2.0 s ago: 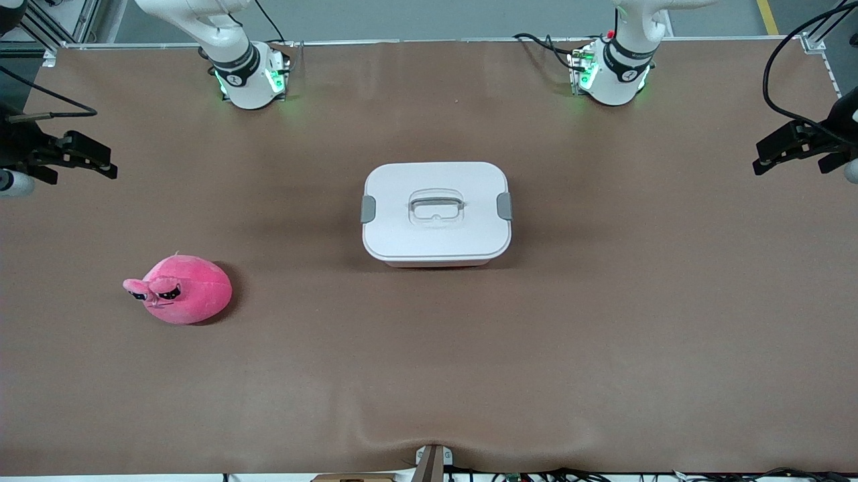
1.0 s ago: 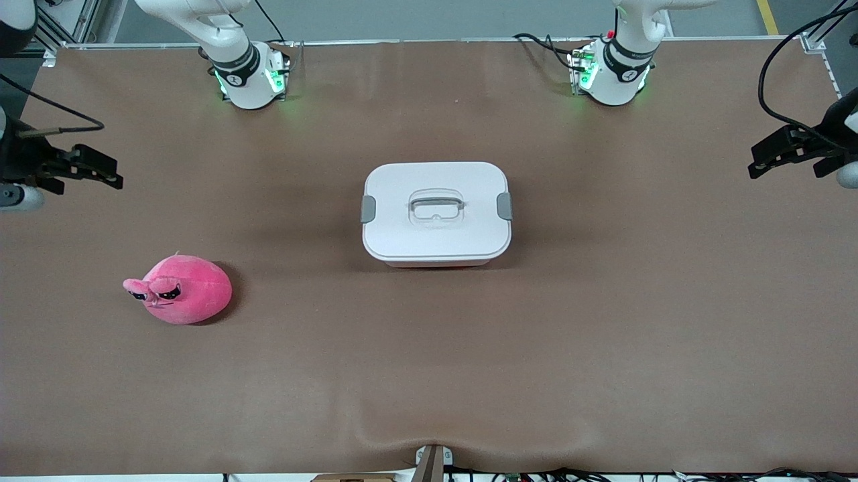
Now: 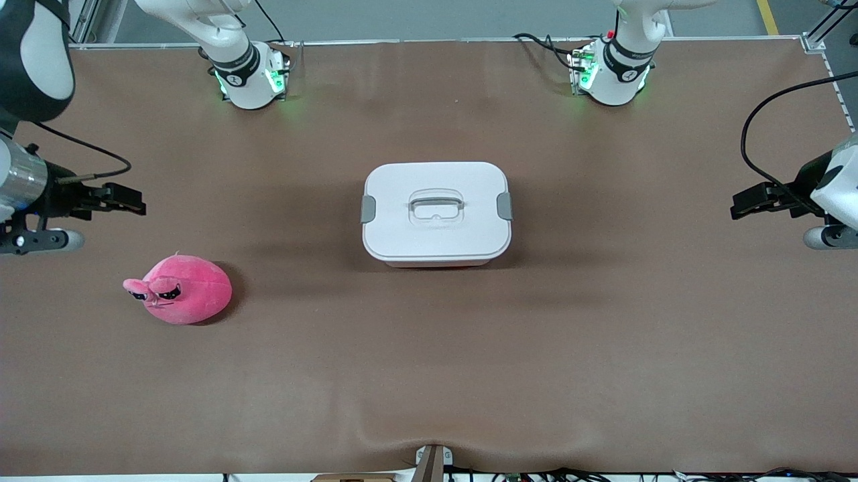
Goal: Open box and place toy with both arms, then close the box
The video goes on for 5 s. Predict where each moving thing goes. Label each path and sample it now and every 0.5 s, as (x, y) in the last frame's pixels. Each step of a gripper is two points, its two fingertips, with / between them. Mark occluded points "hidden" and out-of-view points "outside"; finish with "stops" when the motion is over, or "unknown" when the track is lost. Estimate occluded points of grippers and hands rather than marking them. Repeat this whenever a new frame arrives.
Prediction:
robot's left gripper: (735, 215)/(790, 213) (719, 222)/(770, 211) (678, 230)/(722, 213) (651, 232)/(688, 204) (602, 228)/(629, 189) (556, 227)/(576, 186) (516, 226)/(528, 184) (472, 226)/(475, 185) (449, 227)/(449, 189) (442, 226)/(442, 189) (438, 220)/(437, 199)
robot's right gripper: (92, 214)/(142, 209) (117, 240)/(166, 234) (119, 243)/(168, 237) (120, 247)/(168, 233) (145, 255)/(190, 238) stops

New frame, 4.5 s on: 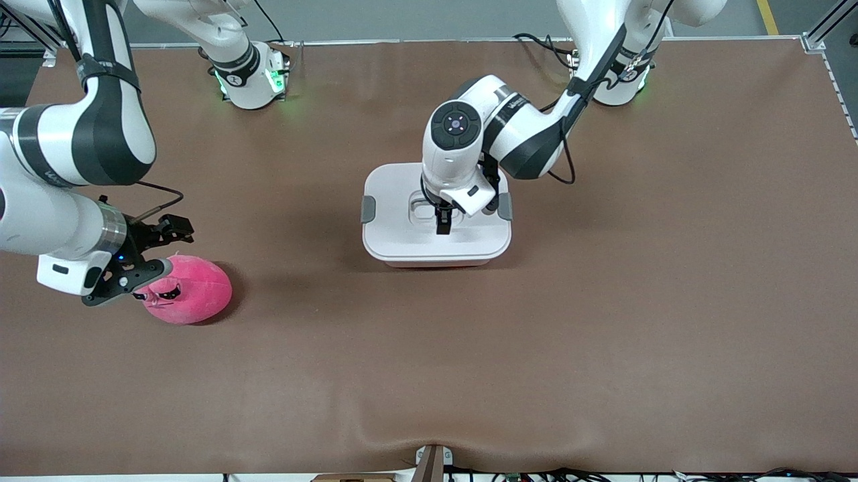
white lid with grey handle: (436, 210) (436, 212) (437, 214) (436, 214) (437, 208) (463, 217) (504, 221) (548, 225) (579, 225) (598, 224) (604, 223)
pink plush toy: (182, 289) (182, 289) (182, 289) (182, 289) (182, 289) (182, 289) (183, 289) (184, 289) (193, 291) (206, 295) (243, 283)
robot's left gripper: (441, 226)/(441, 189) (438, 219)/(437, 200) (438, 212)/(438, 209) (438, 211)/(437, 208) (438, 203)/(438, 200) (464, 210)/(464, 207) (501, 214)/(500, 211) (553, 222)/(552, 219) (586, 216)/(586, 213) (609, 219)/(609, 216) (610, 218)/(609, 215)
robot's right gripper: (145, 259)/(188, 238) (146, 258)/(189, 237) (146, 258)/(190, 237) (150, 256)/(193, 235) (154, 259)/(196, 237) (149, 280)/(191, 259) (146, 298)/(182, 270) (147, 298)/(181, 270) (163, 290)/(181, 275) (178, 289)/(182, 283) (221, 274)/(222, 268)

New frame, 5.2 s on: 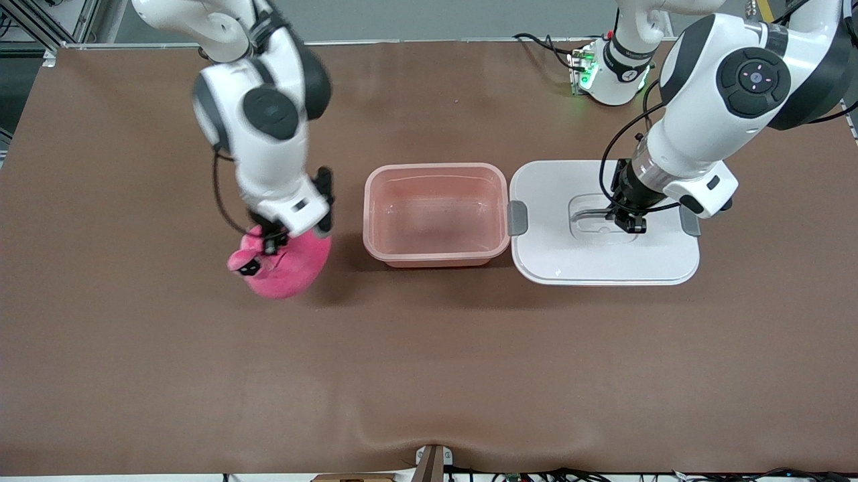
white lid with grey handle: (605, 222) (611, 222) (614, 223) (617, 224) (615, 222) (605, 219) (589, 215) (554, 212) (507, 210) (474, 209) (458, 209)
pink plush toy: (283, 262) (346, 225) (364, 210) (380, 198) (436, 216) (445, 219) (449, 221) (449, 221) hidden hidden hidden
robot's left gripper: (610, 218)/(610, 214) (619, 218)/(618, 215) (625, 219)/(625, 215) (624, 218)/(623, 215) (622, 218)/(622, 214) (619, 216)/(618, 213) (601, 211)/(601, 208) (559, 206)/(558, 203) (507, 204)/(506, 201) (476, 204)/(475, 201) (461, 207)/(460, 204)
robot's right gripper: (270, 247)/(270, 240) (351, 197)/(348, 191) (380, 173)/(376, 168) (398, 178)/(392, 172) (418, 171)/(393, 145) (387, 194)/(366, 160) (356, 218)/(349, 180) (303, 230)/(320, 191) (231, 250)/(261, 215) (218, 247)/(249, 217) (211, 235)/(244, 210)

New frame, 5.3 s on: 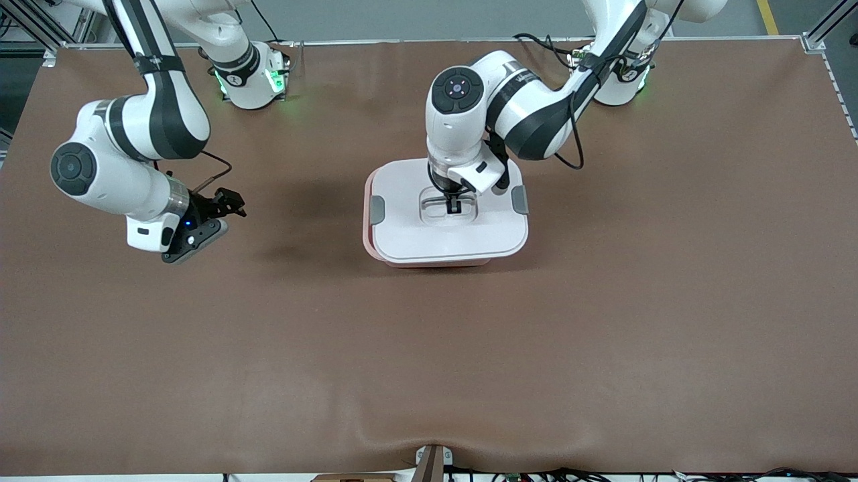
robot's left gripper: (451, 203)/(450, 201) (447, 203)/(447, 200) (439, 201)/(439, 198) (441, 205)/(440, 203) (439, 206)/(439, 203) (437, 205)/(437, 203) (438, 205)/(437, 203) (437, 214)/(436, 194) (447, 222)/(444, 185) (471, 227)/(468, 188) (521, 225)/(519, 181)
robot's right gripper: (209, 236)/(242, 213) (181, 225)/(215, 205) (147, 209)/(184, 188) (138, 201)/(178, 187) (114, 193)/(158, 185) (76, 192)/(126, 186) (37, 180)/(92, 176) (32, 167)/(87, 169) (3, 162)/(57, 167) (9, 157)/(63, 161) (12, 149)/(65, 153)

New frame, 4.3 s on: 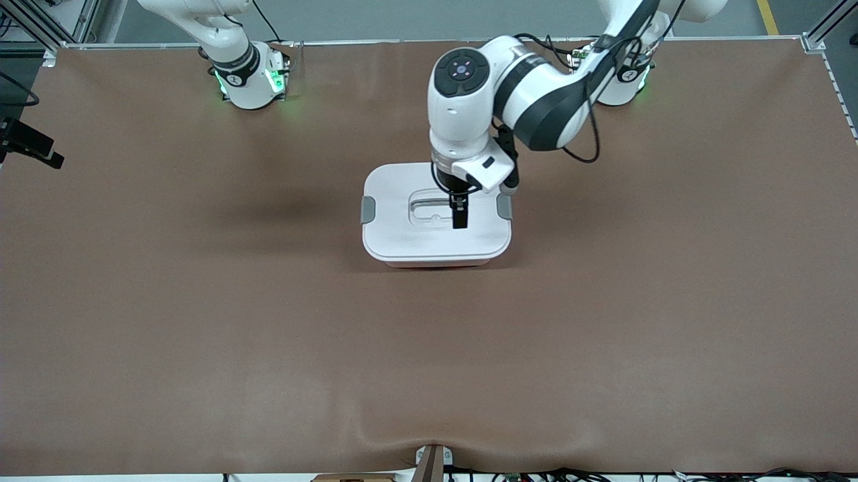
robot's left gripper: (457, 224)/(455, 186) (502, 230)/(499, 188) (566, 220)/(561, 174) (602, 232)/(598, 185) (663, 236)/(671, 188) (667, 232)/(686, 189) (696, 233)/(727, 196) (731, 215)/(772, 184) (750, 190)/(804, 171) (774, 158)/(837, 152) (771, 146)/(831, 143)
robot's right gripper: (5, 159)/(59, 164) (13, 150)/(67, 155) (18, 157)/(73, 159) (20, 158)/(75, 161) (19, 157)/(74, 160) (27, 158)/(83, 160) (22, 158)/(78, 160) (17, 168)/(74, 170) (2, 168)/(56, 172) (26, 171)/(81, 175) (27, 171)/(81, 175)

